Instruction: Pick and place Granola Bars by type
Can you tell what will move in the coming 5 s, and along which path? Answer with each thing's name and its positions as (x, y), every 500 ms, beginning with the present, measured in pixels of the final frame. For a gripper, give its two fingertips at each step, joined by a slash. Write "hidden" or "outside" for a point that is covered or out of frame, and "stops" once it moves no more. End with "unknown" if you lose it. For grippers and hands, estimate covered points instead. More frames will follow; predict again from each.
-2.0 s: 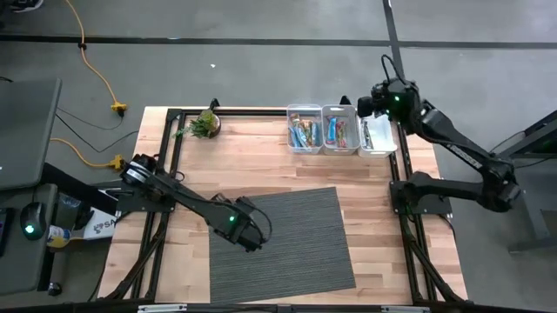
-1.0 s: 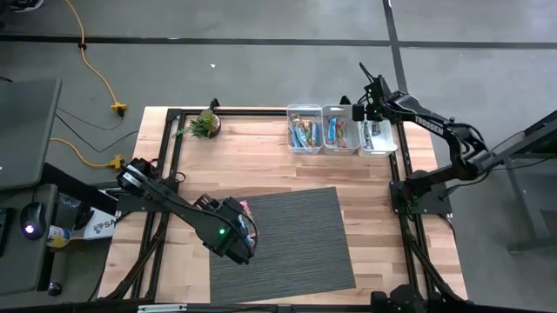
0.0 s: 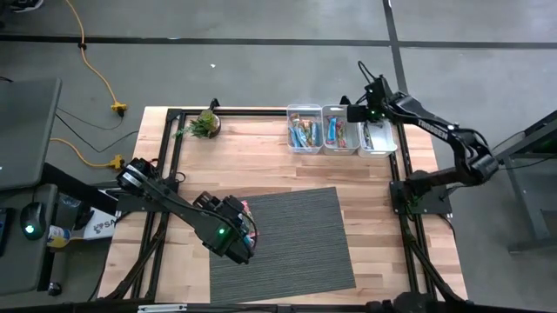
robot's left gripper: (221, 201)/(233, 210) (223, 198)/(235, 208) (225, 197)/(237, 207) (227, 199)/(240, 208) (228, 199)/(240, 208) (228, 199)/(240, 208) (228, 199)/(241, 208) (241, 196)/(254, 205) (236, 208)/(251, 212) (236, 229)/(251, 228) (233, 228)/(247, 224)
robot's right gripper: (359, 115)/(364, 115) (355, 112)/(355, 112) (367, 145)/(367, 145) (365, 163)/(365, 163) (354, 179)/(354, 179) (350, 184)/(350, 184) (349, 180)/(349, 180) (345, 189)/(345, 189) stops

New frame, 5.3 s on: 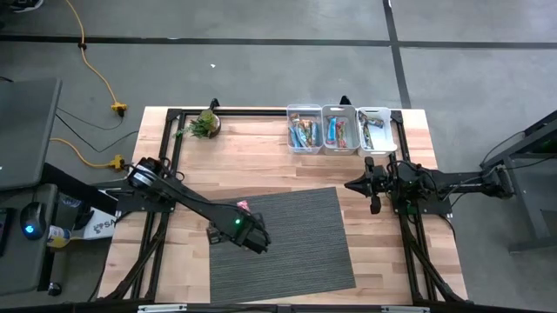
blue and pink granola bar: hidden hidden (244, 231) (246, 227) (262, 215) (288, 211) (311, 187) (321, 140) (325, 130) (328, 130) (332, 130)
robot's left gripper: (232, 230)/(246, 225) (233, 234)/(247, 230) (237, 232)/(244, 230) (241, 229)/(244, 229) (265, 207)/(267, 208) (292, 210)/(293, 212) (318, 191)/(318, 194) (323, 138)/(323, 139) (350, 124)/(352, 125) (344, 109)/(346, 108) (339, 120)/(341, 119)

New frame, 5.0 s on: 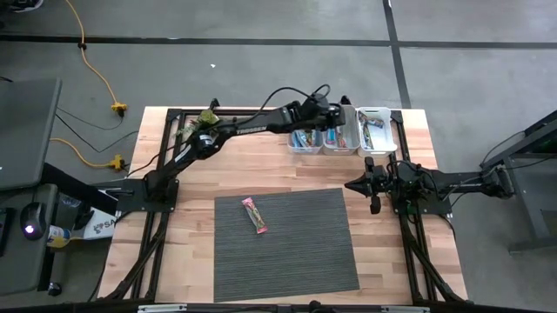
robot's left gripper: (339, 120)/(341, 119) (332, 119)/(334, 119) (332, 124)/(334, 124) (331, 126)/(336, 125) (330, 128)/(339, 127) (331, 127)/(344, 128) (335, 104)/(347, 104) (277, 98)/(296, 100) (250, 127)/(272, 127) (245, 168)/(266, 169) (231, 197)/(252, 194)

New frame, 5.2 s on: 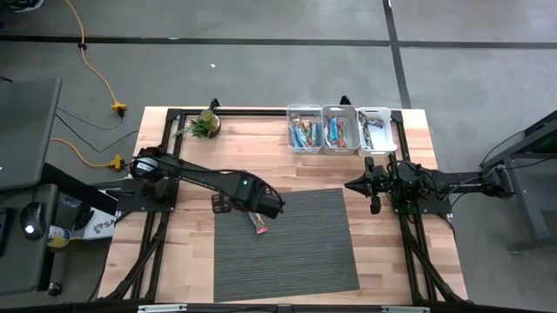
pink granola bar: (254, 216) (254, 216) (254, 216) (254, 216) (254, 216) (254, 216) (254, 216) (256, 216) (260, 215) (269, 216) (292, 222)
robot's left gripper: (234, 202)/(254, 199) (240, 218)/(259, 213) (252, 212)/(269, 204) (245, 212)/(262, 203) (245, 212)/(262, 203) (245, 213)/(260, 205) (248, 212)/(257, 206) (251, 210)/(257, 207) (255, 209)/(259, 207) (265, 206)/(269, 205) (297, 218)/(299, 221)

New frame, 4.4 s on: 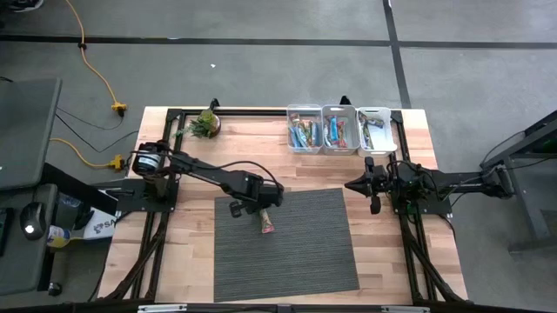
pink granola bar: (265, 215) (286, 222) (316, 223) (319, 181) (329, 124) (344, 94) (345, 100) (337, 104) (336, 122) (335, 129) (334, 130)
robot's left gripper: (262, 207)/(265, 206) (291, 213)/(294, 215) (322, 215)/(321, 218) (323, 185)/(321, 190) (326, 108)/(326, 112) (353, 82)/(354, 83) (348, 93)/(350, 91) (335, 94)/(338, 93) (334, 109)/(337, 109) (334, 115)/(336, 116) (328, 119)/(331, 120)

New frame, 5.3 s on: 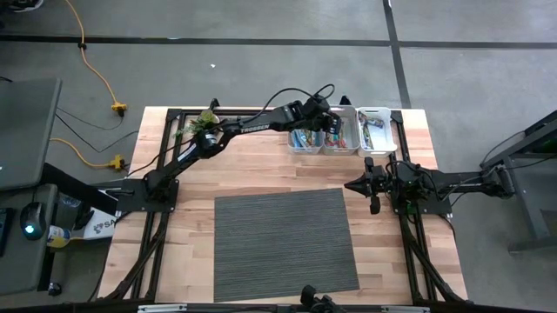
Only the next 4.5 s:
robot's left gripper: (329, 121)/(332, 122) (328, 122)/(335, 124) (345, 115)/(352, 119) (354, 95)/(357, 101) (332, 109)/(332, 116) (305, 124)/(305, 124) (266, 125)/(266, 125) (247, 132)/(247, 132) (210, 137)/(210, 137) (186, 150)/(186, 150)

